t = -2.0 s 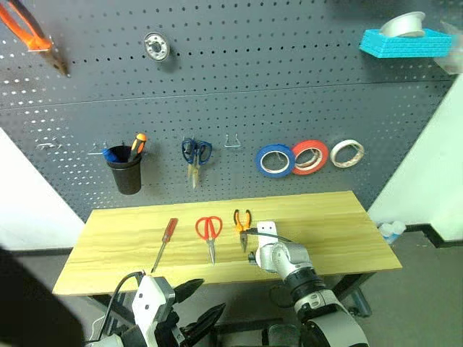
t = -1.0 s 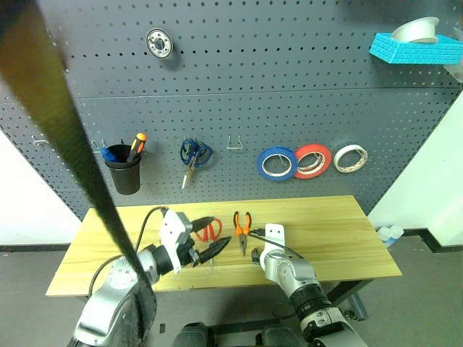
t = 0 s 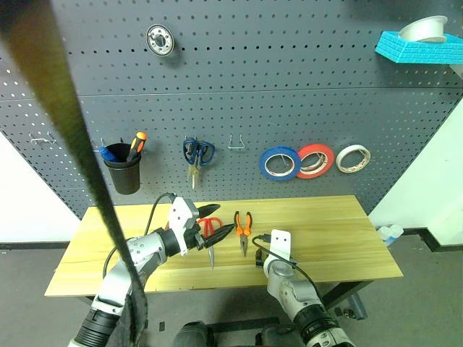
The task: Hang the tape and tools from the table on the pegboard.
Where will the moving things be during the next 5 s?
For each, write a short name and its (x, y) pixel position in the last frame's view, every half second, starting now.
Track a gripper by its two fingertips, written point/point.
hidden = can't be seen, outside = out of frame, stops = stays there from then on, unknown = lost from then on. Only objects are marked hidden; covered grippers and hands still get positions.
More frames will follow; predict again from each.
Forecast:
left gripper: (221, 205)/(236, 224) (212, 211)/(229, 226) (196, 211)/(215, 223) (176, 214)/(198, 222) (163, 224)/(187, 229) (163, 222)/(187, 226) (182, 214)/(203, 222) (200, 207)/(218, 220) (216, 205)/(231, 223) (219, 171)/(232, 188) (214, 170)/(227, 186)
right gripper: (259, 250)/(284, 254) (263, 252)/(291, 259) (265, 253)/(294, 260) (250, 252)/(279, 251) (249, 252)/(278, 250) (247, 252)/(276, 249) (246, 244)/(273, 241) (245, 225)/(270, 222) (241, 202)/(265, 198) (291, 181)/(319, 168) (289, 176)/(314, 159)

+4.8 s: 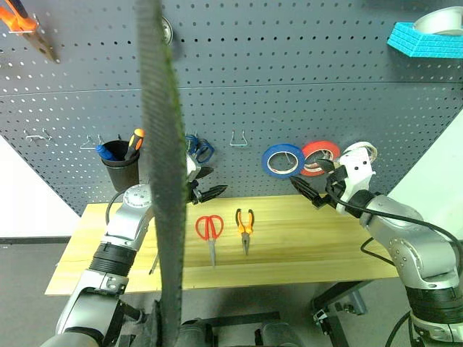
orange and black pliers: (245, 229) (245, 229) (245, 229) (245, 229) (245, 229) (246, 229) (246, 229) (248, 225) (249, 219) (248, 214) (248, 212)
red-handled scissors: (210, 234) (210, 234) (210, 234) (210, 234) (210, 234) (210, 234) (211, 234) (212, 229) (213, 222) (212, 216) (211, 214)
left gripper: (214, 169)/(227, 186) (214, 171)/(227, 187) (215, 174)/(227, 191) (215, 177)/(227, 194) (216, 178)/(227, 196) (207, 193)/(219, 210) (194, 215)/(205, 232) (192, 227)/(208, 243) (192, 237)/(210, 251) (192, 246)/(211, 260) (192, 248)/(211, 262)
right gripper: (290, 176)/(316, 160) (288, 176)/(311, 158) (286, 177)/(310, 158) (286, 178)/(309, 159) (285, 179)/(308, 159) (272, 187)/(295, 170) (251, 200)/(273, 189) (243, 204)/(265, 196) (236, 203)/(259, 199) (234, 200)/(256, 200) (239, 200)/(257, 201)

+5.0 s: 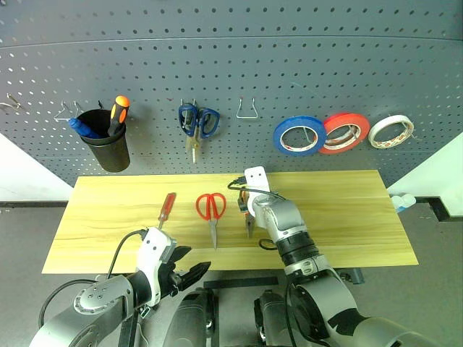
orange and black pliers: (248, 212) (248, 210) (248, 208) (247, 206) (246, 203) (259, 202) (263, 195) (255, 177) (255, 125) (251, 104) (246, 90)
red-handled scissors: (211, 214) (211, 213) (211, 211) (211, 210) (211, 211) (212, 221) (212, 225) stops
left gripper: (192, 248)/(211, 262) (192, 248)/(211, 262) (192, 248)/(212, 262) (192, 249)/(212, 262) (195, 238)/(215, 251) (200, 208)/(217, 221) (204, 195)/(219, 209) (205, 189)/(220, 203) (205, 183)/(221, 197) (194, 169)/(214, 181) (178, 161)/(201, 172)
right gripper: (239, 200)/(257, 201) (242, 207)/(254, 207) (242, 208)/(253, 207) (243, 208)/(252, 207) (243, 207)/(252, 205) (255, 207)/(265, 202) (257, 202)/(269, 196) (248, 187)/(263, 176) (245, 135)/(260, 129) (239, 111)/(255, 109) (234, 96)/(251, 96)

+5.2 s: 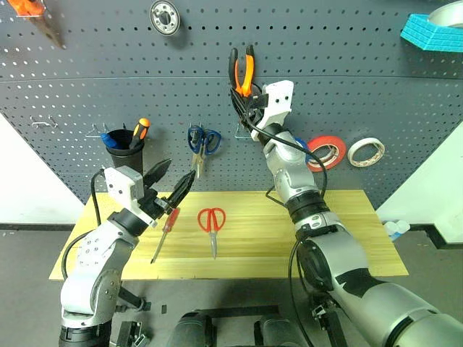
orange and black pliers: (244, 84) (239, 83) (244, 88) (249, 90) (255, 91) (257, 95) (251, 110) (247, 123) stops
left gripper: (171, 159)/(195, 170) (166, 160)/(190, 173) (166, 163)/(190, 175) (170, 163)/(194, 174) (175, 163)/(198, 174) (178, 163)/(201, 174) (182, 163)/(205, 174) (188, 164)/(210, 176) (177, 203)/(197, 212) (183, 209)/(204, 212) (191, 219)/(213, 223)
right gripper: (232, 90)/(249, 91) (228, 89)/(245, 91) (233, 93)/(250, 95) (238, 95)/(255, 96) (244, 97)/(260, 98) (247, 99)/(266, 98) (250, 105)/(275, 97) (256, 114)/(287, 98) (281, 189)/(301, 158) (276, 209)/(291, 173) (270, 210)/(287, 175)

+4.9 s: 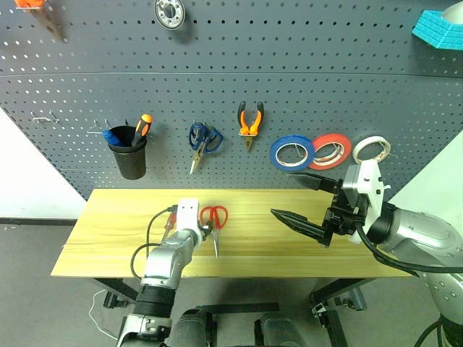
left gripper: (190, 218)/(212, 222) (195, 223)/(217, 227) (200, 228)/(221, 231) (204, 232)/(220, 234) (209, 235)/(218, 236) (208, 236)/(213, 236) (208, 233)/(216, 235) (205, 231)/(217, 233) (201, 229)/(218, 231) stops
right gripper: (271, 210)/(287, 175) (267, 210)/(285, 175) (264, 211)/(283, 176) (263, 211)/(283, 176) (263, 210)/(284, 176) (262, 213)/(281, 179) (261, 213)/(281, 179) (261, 214)/(280, 180) stops

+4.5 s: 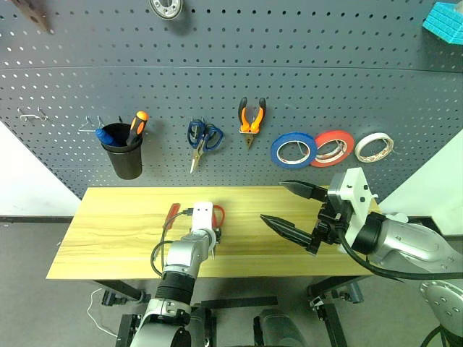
red-handled scissors: (211, 225) (212, 225) (212, 224) (213, 224) (213, 226) (212, 228) (212, 228) (213, 228) (214, 227) (225, 214) (235, 202)
left gripper: (198, 228)/(219, 230) (200, 229)/(220, 231) (203, 230)/(220, 232) (204, 231)/(220, 232) (206, 233)/(220, 234) (208, 235)/(216, 236) (208, 236)/(215, 237) (208, 237)/(214, 238) (208, 236)/(213, 237) (217, 222)/(221, 225) (225, 208)/(230, 212)
right gripper: (260, 215)/(279, 182) (260, 215)/(279, 182) (259, 215)/(279, 182) (257, 214)/(278, 181) (252, 212)/(273, 180) (250, 211)/(272, 179) (254, 209)/(276, 176) (259, 206)/(280, 172) (265, 205)/(287, 170) (305, 207)/(327, 173) (344, 208)/(368, 177)

